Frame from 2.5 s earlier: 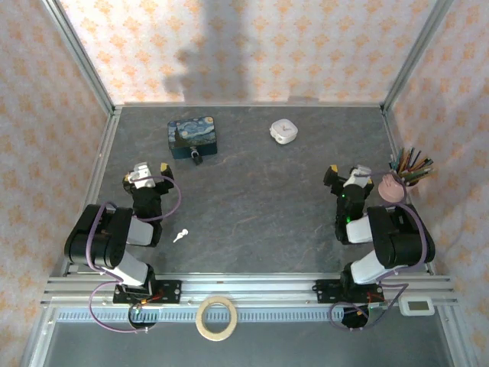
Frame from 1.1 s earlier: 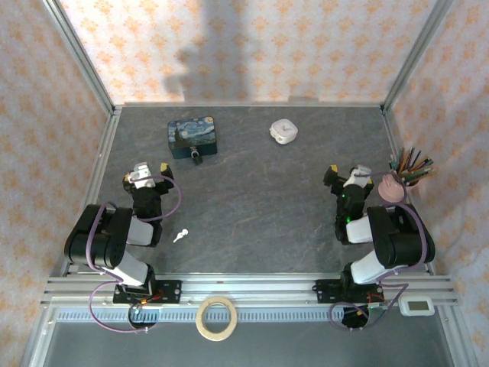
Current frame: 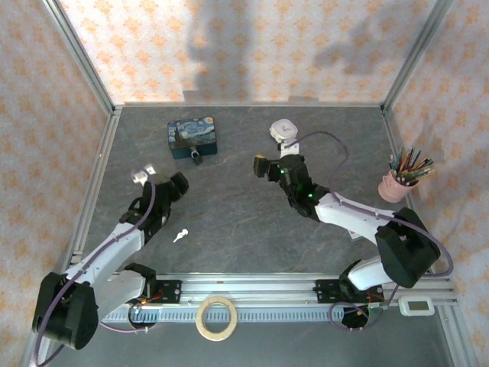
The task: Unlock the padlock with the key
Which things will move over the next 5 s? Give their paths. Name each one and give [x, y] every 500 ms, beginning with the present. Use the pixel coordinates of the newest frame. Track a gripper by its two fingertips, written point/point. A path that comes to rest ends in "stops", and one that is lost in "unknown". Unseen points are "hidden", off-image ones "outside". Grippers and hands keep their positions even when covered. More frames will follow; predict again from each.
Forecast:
silver keys on ring: [181, 235] hidden hidden [230, 230] hidden [246, 214] [247, 196] [250, 167] stops
robot's left gripper: [159, 189]/[178, 177] [180, 233]/[198, 223] [224, 219]/[243, 213] [188, 184]/[204, 171] [184, 183]/[200, 168] [175, 185]/[190, 170] [216, 174]/[227, 166] [236, 162]/[244, 159] [243, 157]/[247, 156] [247, 158]/[247, 158] [244, 159]/[244, 159]
robot's right gripper: [261, 156]/[288, 155] [257, 160]/[283, 161] [265, 166]/[288, 167] [242, 203]/[257, 199] [228, 227]/[239, 222] [238, 224]/[238, 223] [253, 185]/[253, 185] [258, 164]/[258, 164] [255, 163]/[255, 163] [255, 163]/[255, 163] [262, 154]/[270, 150]

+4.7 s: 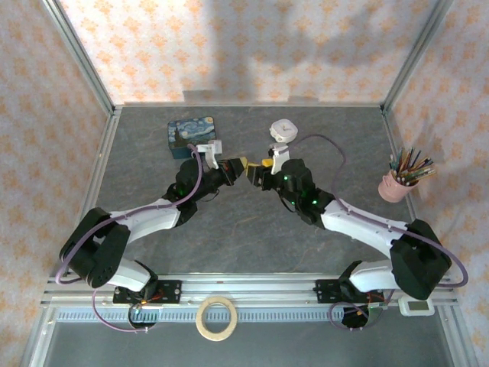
silver keys on ring: [248, 168] [248, 169] [248, 169] [248, 170] [247, 169] [247, 170] hidden hidden hidden hidden [246, 158]
robot's left gripper: [245, 159]/[245, 159] [246, 160]/[246, 160] [249, 162]/[249, 162] [248, 162]/[248, 162] [247, 159]/[247, 159] [241, 155]/[247, 157] [223, 149]/[230, 145] [237, 153]/[240, 143] [241, 152]/[243, 147] [242, 150]/[243, 148] [242, 146]/[243, 146]
robot's right gripper: [250, 165]/[263, 161] [255, 159]/[261, 156] [250, 167]/[254, 164] [250, 167]/[256, 162] [248, 165]/[250, 163] [248, 166]/[248, 166] [251, 163]/[251, 163] [251, 154]/[251, 154] [249, 158]/[249, 158] [246, 159]/[246, 159] [252, 149]/[263, 143]

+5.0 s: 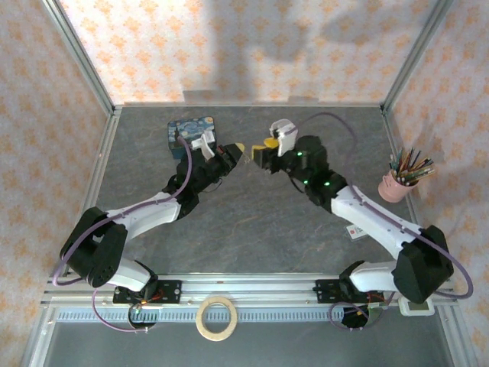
silver keys on ring: [246, 158] [246, 156] [246, 155] [249, 161] [251, 165] [251, 167] [251, 164] [248, 158] stops
robot's right gripper: [253, 148]/[264, 142] [255, 148]/[259, 145] [249, 154]/[249, 151] [247, 156]/[247, 153] [246, 155]/[246, 155] [247, 157]/[247, 157] [247, 158]/[247, 158] [253, 154]/[255, 151] [251, 157]/[252, 155] stops

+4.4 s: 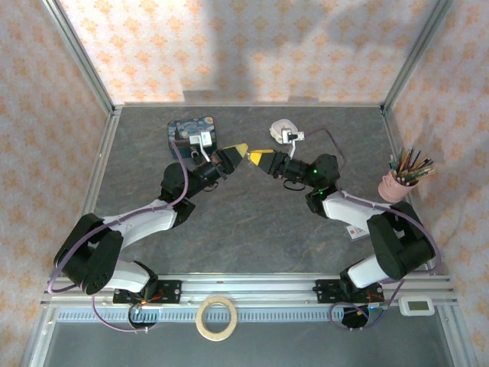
blue painted tin box: [193, 137] [193, 137] [193, 137] [193, 137] [193, 137] [192, 136] [190, 131] [187, 130] [192, 152] [197, 162] [195, 160]
robot's left gripper: [246, 145]/[246, 145] [245, 145]/[245, 145] [244, 144]/[244, 144] [216, 136]/[222, 134] [181, 163]/[191, 155] [185, 165]/[195, 159] [193, 155]/[199, 150] [198, 152]/[201, 150] [210, 174]/[212, 173] [208, 189]/[216, 185] [200, 186]/[210, 181]
robot's right gripper: [251, 155]/[251, 154] [249, 156]/[250, 155] [249, 155]/[249, 155] [253, 154]/[253, 154] [257, 160]/[257, 160] [257, 160]/[257, 160] stops

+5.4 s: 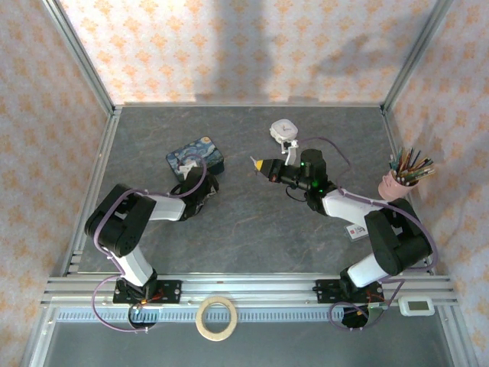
silver keys on ring: [254, 164] [254, 164] [251, 170] [248, 176] [244, 182] [241, 178] [241, 179] [243, 183] stops
blue painted tin box: [195, 160] [196, 154] [205, 154] [214, 153] [222, 153] stops
robot's left gripper: [201, 184]/[212, 180] [213, 173]/[215, 172] [224, 173]/[226, 172] [234, 170]/[234, 169] [235, 169]/[235, 168] stops
robot's right gripper: [258, 164]/[258, 164] [258, 164]/[258, 164] [259, 174]/[259, 174] [251, 188]/[251, 188] [247, 183]/[247, 183] [245, 180]/[245, 180] [244, 180]/[244, 180] [245, 185]/[245, 185] stops

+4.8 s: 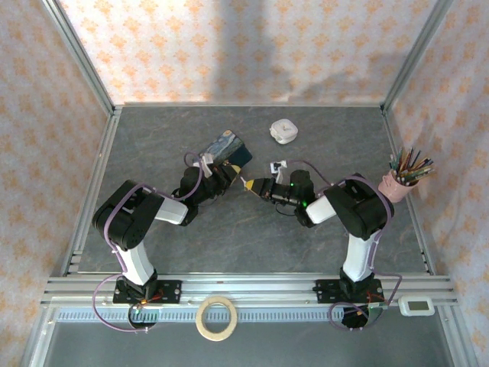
silver keys on ring: [244, 183] [244, 182] [244, 181] [247, 180] [247, 184] [249, 178] [250, 172] [248, 173] [246, 173] [244, 173] [241, 171]
robot's right gripper: [247, 185]/[247, 185] [246, 182]/[246, 182] [246, 183]/[246, 183] [251, 175]/[251, 175] [251, 182]/[251, 182] [256, 175]/[256, 175] [255, 171]/[255, 171] [254, 171]/[254, 171] [251, 171]/[251, 171] [249, 172]/[249, 172] [246, 171]/[246, 171]

